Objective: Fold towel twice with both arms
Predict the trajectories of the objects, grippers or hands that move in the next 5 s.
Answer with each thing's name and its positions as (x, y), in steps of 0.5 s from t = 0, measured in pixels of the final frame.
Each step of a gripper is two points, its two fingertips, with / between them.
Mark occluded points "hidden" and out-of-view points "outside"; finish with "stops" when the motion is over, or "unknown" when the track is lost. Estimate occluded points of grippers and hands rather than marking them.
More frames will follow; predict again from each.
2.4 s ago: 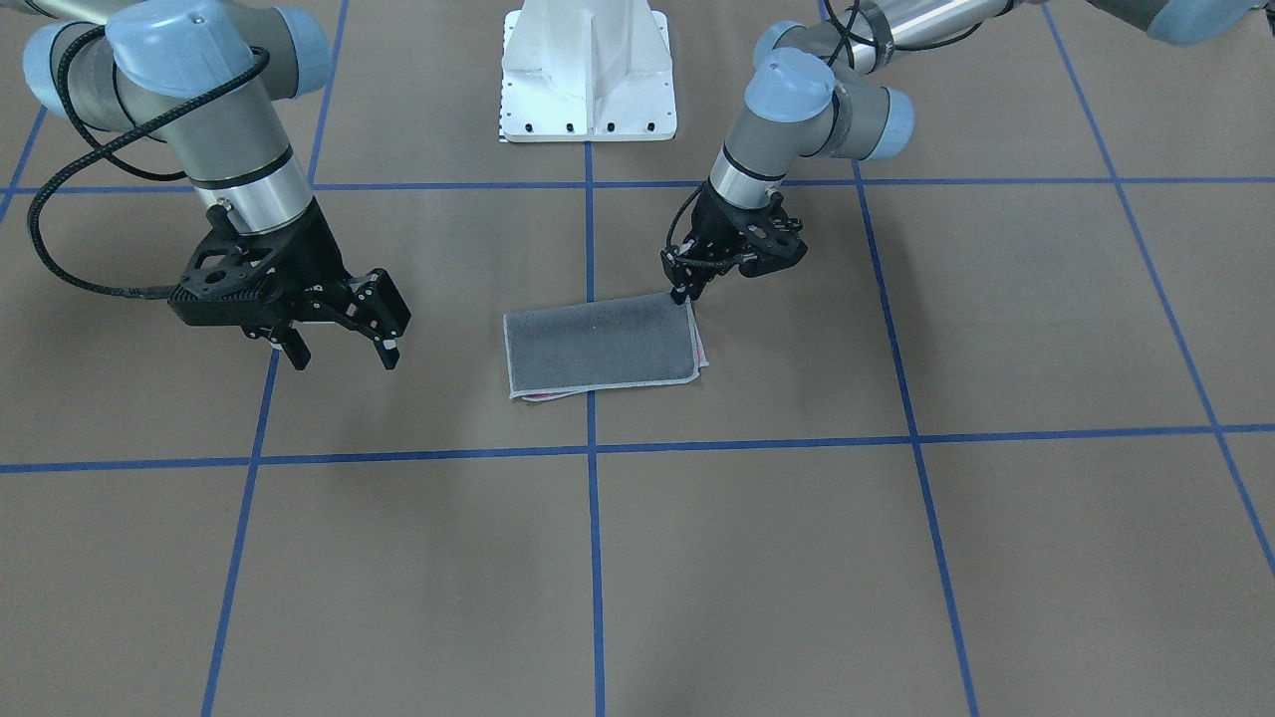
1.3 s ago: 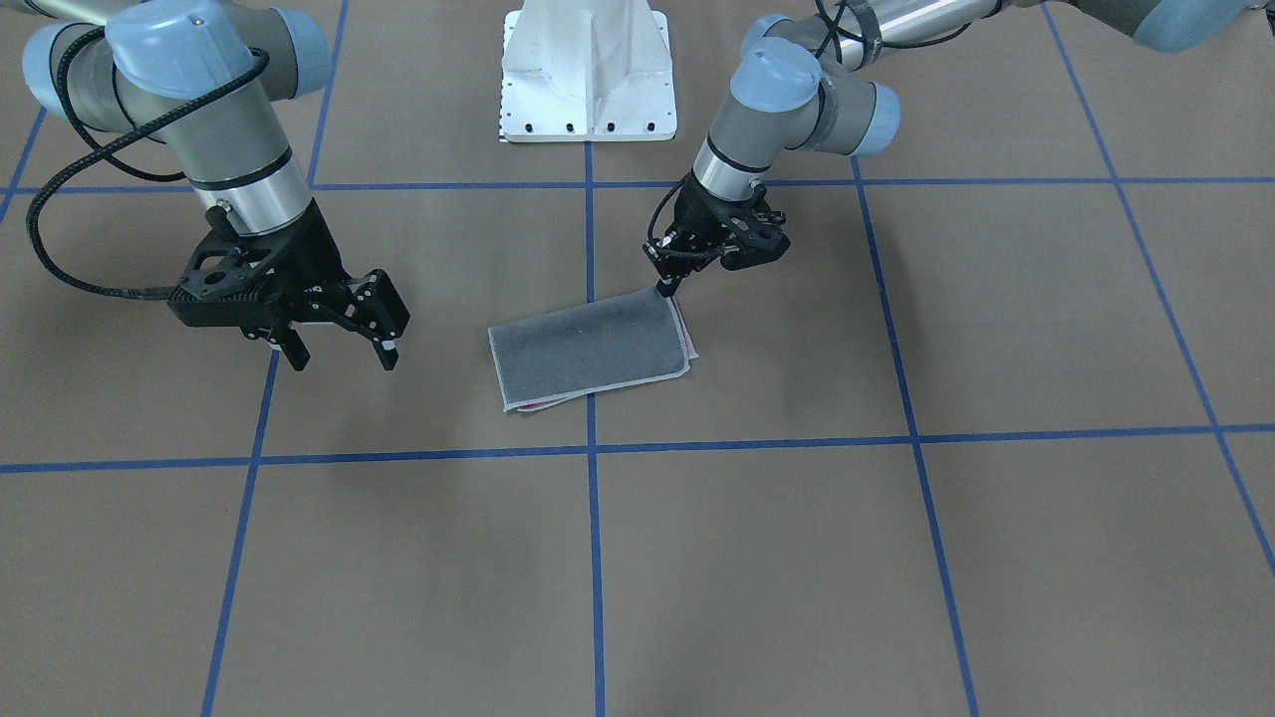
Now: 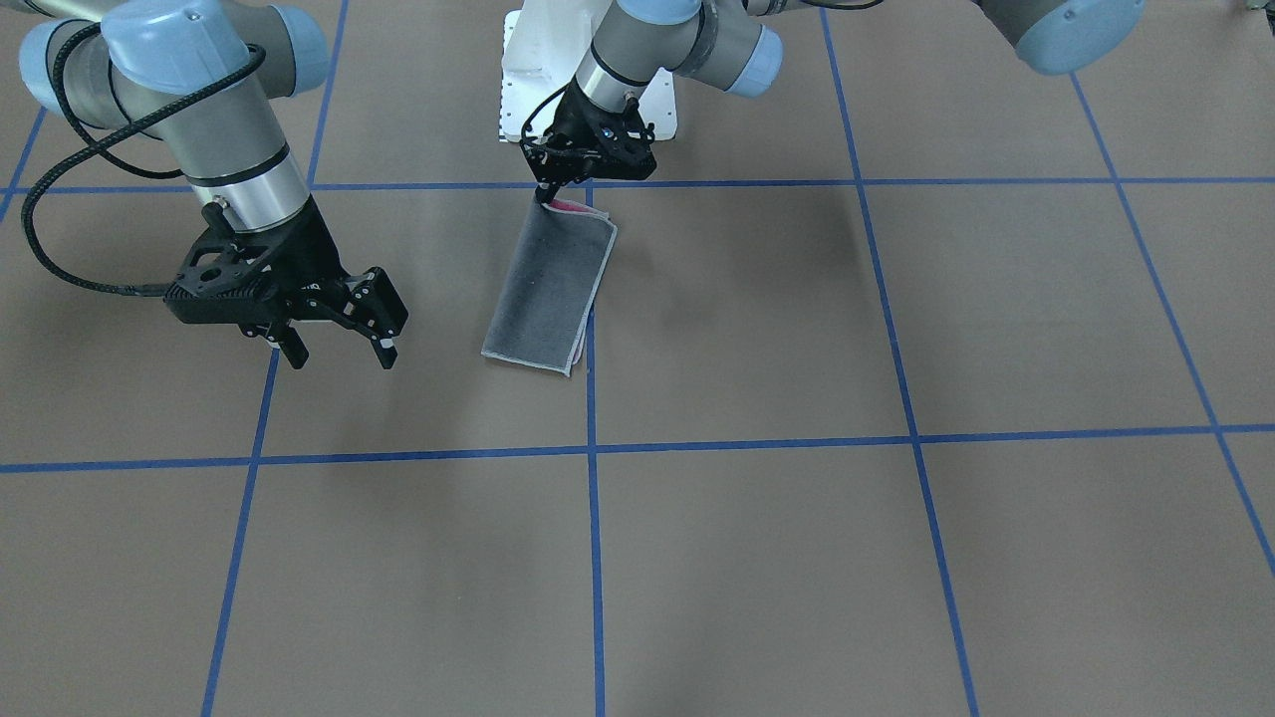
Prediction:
robot's left gripper: (541, 202)/(540, 202) (549, 201)/(528, 199) (579, 199)/(521, 195) (634, 208)/(570, 202) (796, 245)/(725, 237) (1010, 297)/(932, 284) (1149, 335)/(1067, 318) (1197, 344)/(1113, 326) stops
robot's right gripper: (389, 364)/(308, 363) (391, 363)/(310, 363) (392, 363)/(311, 362) (434, 334)/(360, 329) (515, 267)/(454, 259) (547, 219)/(497, 209) (558, 191)/(509, 182) (552, 192)/(506, 183) (548, 203)/(508, 194) (554, 206)/(520, 198) (556, 210)/(529, 203)

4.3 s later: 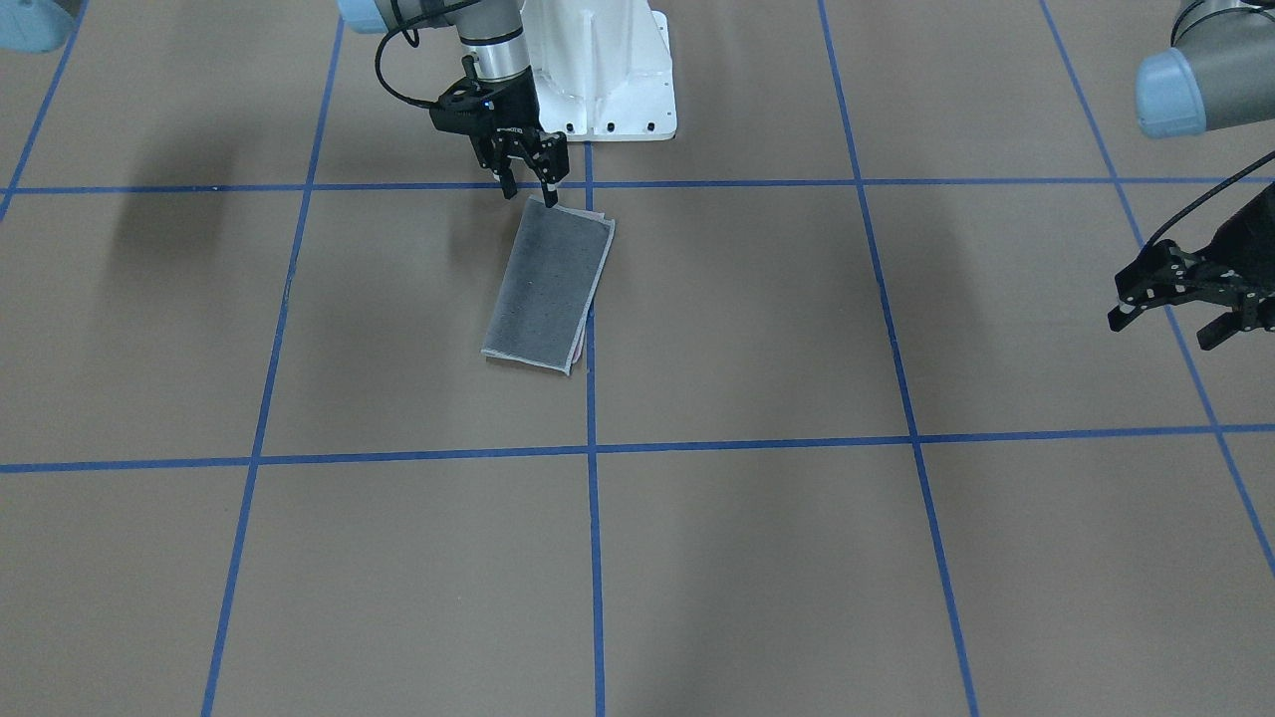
grey folded towel: (550, 287) (550, 287) (550, 287) (550, 287) (545, 302) (538, 319) (534, 338) (535, 362) (537, 378) stops
robot's right gripper: (551, 204)/(514, 196) (555, 209)/(524, 202) (555, 209)/(536, 204) (552, 209)/(541, 206) (547, 214)/(546, 213) (537, 247)/(536, 247) (527, 296)/(526, 296) (523, 329)/(522, 328) (545, 361)/(544, 360) (550, 385)/(549, 384) (533, 399)/(532, 398)

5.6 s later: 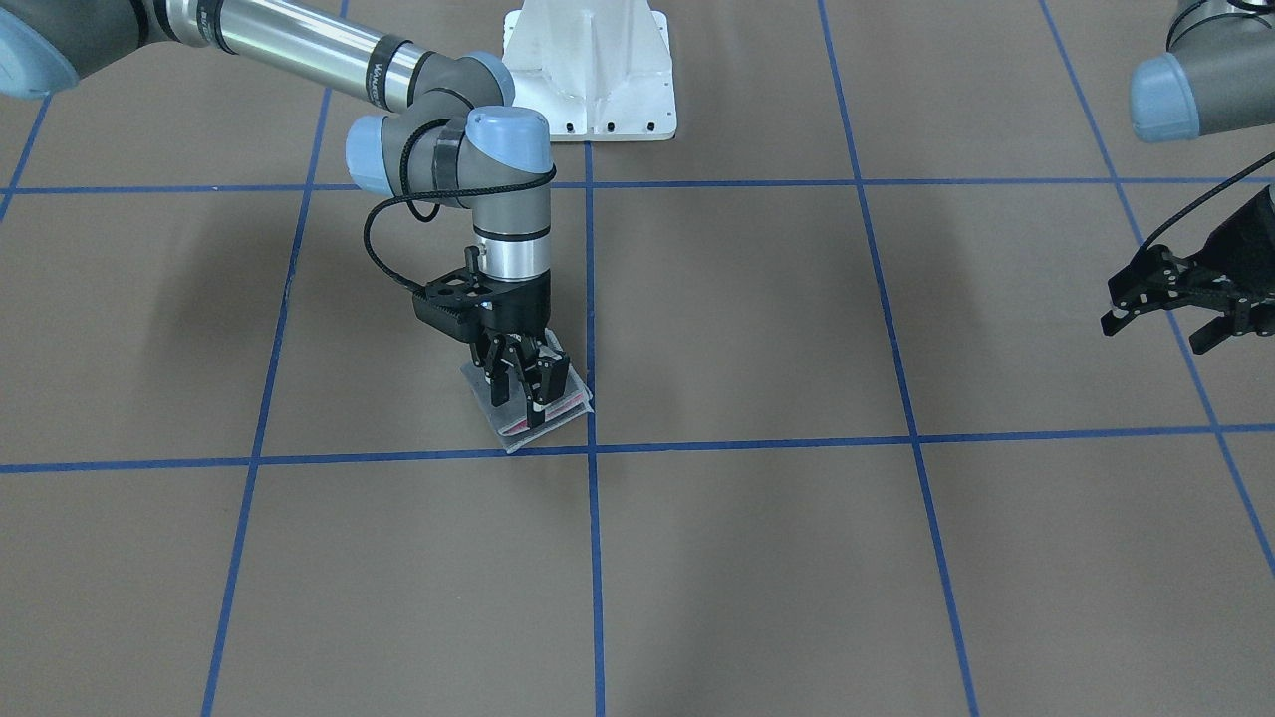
robot's left gripper: (1190, 348)/(1107, 330) (1191, 347)/(1108, 330) (1241, 343)/(1155, 328) outside outside outside outside stops
robot's right gripper: (532, 424)/(503, 407) (528, 435)/(468, 409) (350, 432)/(269, 414) (3, 403)/outside outside outside outside stops

